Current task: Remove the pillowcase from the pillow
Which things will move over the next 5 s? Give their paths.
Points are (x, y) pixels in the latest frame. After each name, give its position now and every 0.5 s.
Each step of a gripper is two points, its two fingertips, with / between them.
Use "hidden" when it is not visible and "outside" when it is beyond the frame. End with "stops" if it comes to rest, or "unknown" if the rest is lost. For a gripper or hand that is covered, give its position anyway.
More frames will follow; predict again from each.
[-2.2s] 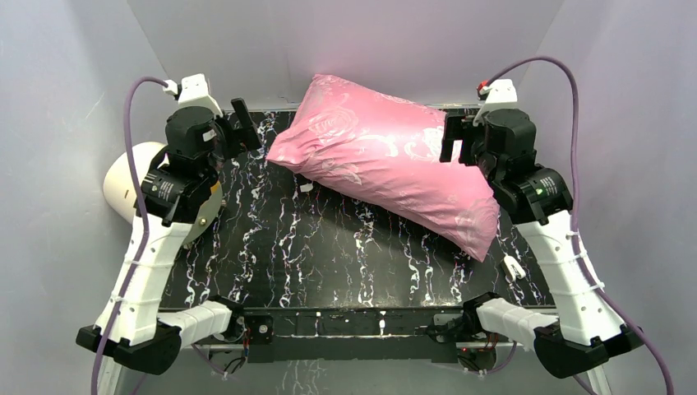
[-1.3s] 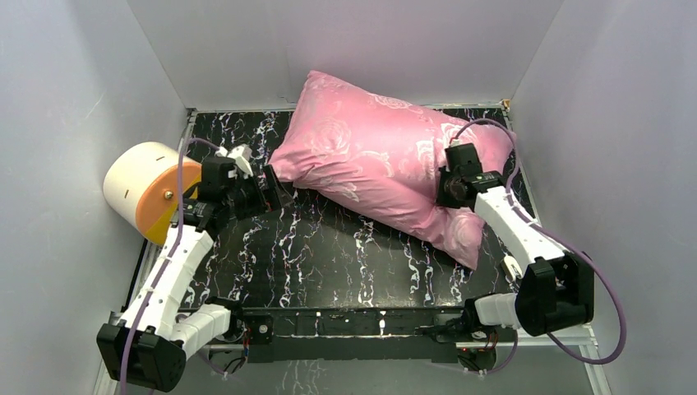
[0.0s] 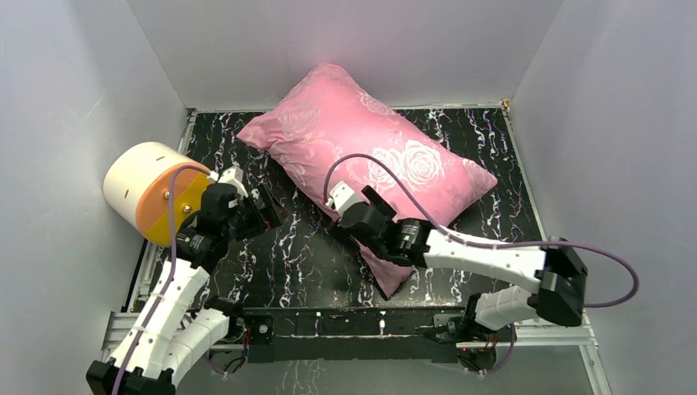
pink pillowcase: (365, 172) (365, 170) (374, 165) (384, 160) (389, 169) (393, 179) (405, 191) (398, 195) (384, 191) (381, 191) (378, 186)
robot's left gripper: (261, 224)/(289, 212) (249, 227)/(278, 214) (237, 221)/(265, 206) (245, 213)/(274, 202) (270, 218)/(297, 211) (278, 220)/(304, 214) (276, 223)/(302, 217) (271, 221)/(298, 213) (274, 233)/(301, 227) (296, 230)/(300, 229) (251, 156)/(284, 152)
robot's right gripper: (349, 230)/(372, 207) (372, 215)/(372, 215) (341, 185)/(341, 185) (418, 179)/(419, 180) (421, 186)/(426, 188) (440, 192)/(466, 201) (420, 227)/(440, 235) (341, 227)/(361, 223) (438, 160)/(473, 163) (411, 208)/(414, 208) (410, 187)/(440, 187)

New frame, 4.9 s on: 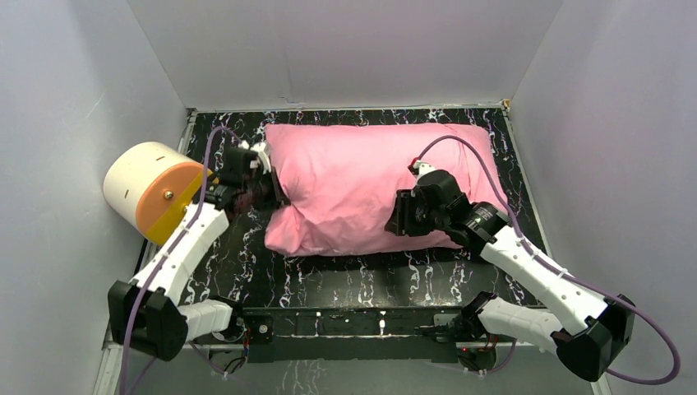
pink pillowcase: (379, 188) (377, 181) (379, 181) (354, 195) stops
robot's left gripper: (287, 202)/(290, 202) (245, 167)/(279, 163) (264, 209)/(292, 203) (272, 203)/(297, 197) (314, 206)/(337, 208) (366, 188)/(394, 202) (370, 200)/(371, 201) (365, 203)/(375, 207) (416, 204)/(437, 229) (410, 202)/(433, 224) (407, 198)/(427, 213)
robot's right gripper: (386, 225)/(398, 224) (442, 171)/(479, 178) (455, 182)/(481, 191) (413, 218)/(428, 223) (435, 186)/(463, 201) (420, 198)/(440, 211) (456, 209)/(456, 209) (452, 212)/(453, 213) stops

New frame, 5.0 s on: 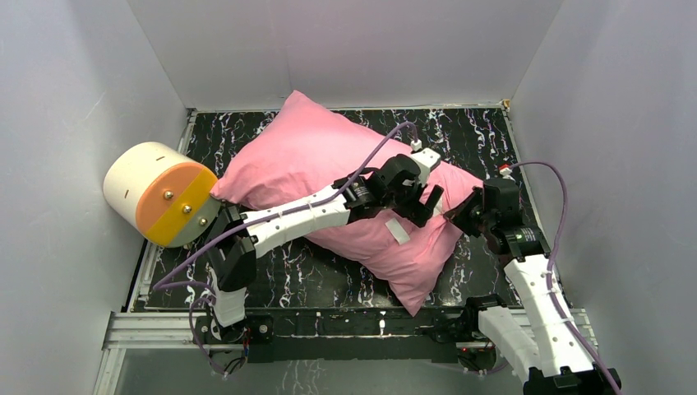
robot's left gripper: (405, 196)/(430, 214) (395, 203)/(396, 204) (380, 203)/(381, 203) (380, 203)/(381, 204) (370, 190)/(392, 203) (405, 192)/(425, 217) (369, 169)/(371, 170) (365, 178)/(366, 179) (368, 178)/(369, 179) (367, 180)/(368, 181) (363, 164)/(364, 164)
robot's right gripper: (447, 214)/(447, 214) (463, 217)/(463, 217) (447, 192)/(458, 197) (445, 192)/(448, 193) (458, 204)/(458, 204) (456, 209)/(456, 209) (468, 208)/(468, 208) (456, 191)/(471, 202) (422, 211)/(436, 222) (376, 236)/(389, 243) (400, 257)/(400, 257)

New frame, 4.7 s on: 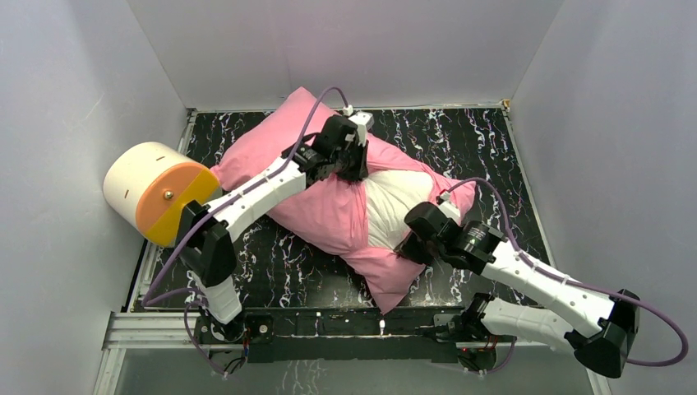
robot's left gripper: (364, 174)/(365, 174) (351, 160)/(376, 168) (326, 209)/(356, 220) (341, 213)/(343, 214) (325, 173)/(326, 173) (302, 175)/(330, 181) (363, 212)/(391, 228) (367, 225)/(384, 231) (373, 217)/(375, 217) (366, 212)/(375, 215) (350, 225)/(377, 230)
robot's right gripper: (398, 250)/(398, 251) (402, 262)/(402, 262) (393, 260)/(393, 260) (397, 260)/(397, 260) (404, 257)/(404, 257) (400, 261)/(400, 261) (404, 258)/(404, 258) (407, 256)/(407, 256) (418, 253)/(418, 253) (410, 267)/(410, 267) (402, 264)/(402, 264)

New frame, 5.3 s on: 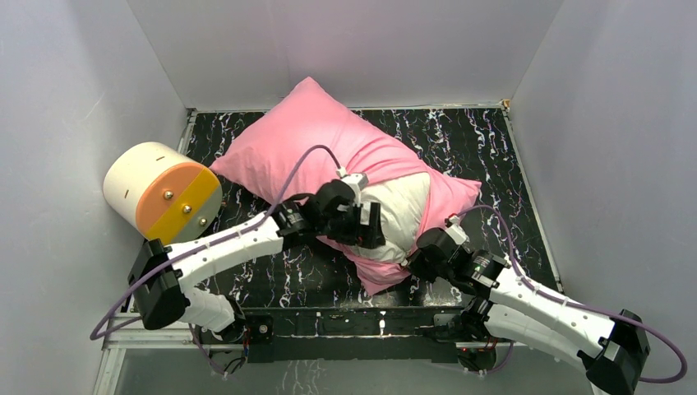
pink pillowcase: (343, 181) (343, 181) (345, 177) (359, 171) (360, 172) (361, 172) (361, 172) (359, 172) (357, 173) (354, 174) (346, 176)
white pillow: (341, 180) (341, 179) (342, 175) (353, 168) (354, 168) (354, 169) (354, 169) (352, 170) (350, 169) (348, 168) (343, 171)
robot's left gripper: (357, 237)/(385, 242) (370, 242)/(386, 245) (378, 213)/(380, 214) (374, 209)/(377, 209) (369, 208)/(371, 208) (369, 203)/(371, 203) (341, 195)/(369, 199) (324, 239)/(352, 238) (359, 249)/(361, 248) (318, 222)/(320, 221) (316, 224)/(318, 223)
robot's right gripper: (402, 264)/(402, 264) (402, 264)/(402, 264) (399, 261)/(399, 261) (381, 265)/(381, 265) (369, 271)/(369, 271) (372, 268)/(372, 268) (379, 266)/(379, 266) (379, 267)/(379, 267) (373, 266)/(373, 266) (374, 255)/(374, 256) (387, 243)/(405, 250)

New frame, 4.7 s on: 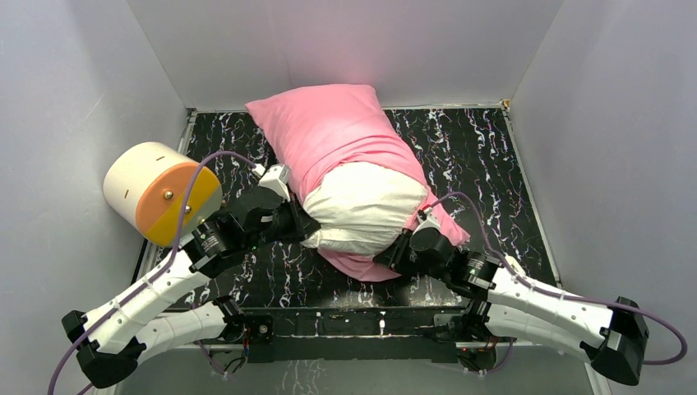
pink pillowcase: (350, 175) (342, 177) (342, 178) (341, 179) (341, 180) (338, 180) (336, 179) (334, 179) (334, 178) (330, 176) (327, 176)
white pillow: (345, 169) (341, 172) (341, 173) (341, 174) (341, 175) (338, 175) (335, 175) (333, 174) (331, 172) (327, 171) (323, 172)
robot's left gripper: (317, 222)/(318, 222) (316, 224)/(318, 223) (317, 224)/(318, 224) (311, 223)/(313, 223) (305, 216)/(307, 216) (272, 200)/(308, 205) (343, 219)/(363, 253) (356, 230)/(368, 266) (356, 234)/(357, 236) (341, 210)/(342, 211) (328, 211)/(330, 212)
robot's right gripper: (375, 258)/(379, 260) (392, 243)/(410, 251) (381, 236)/(393, 243) (397, 253)/(400, 256) (400, 263)/(400, 263) (395, 266)/(395, 266) (397, 254)/(397, 254) (398, 247)/(398, 247) (406, 251)/(406, 251) (411, 244)/(411, 244) (396, 237)/(402, 241)

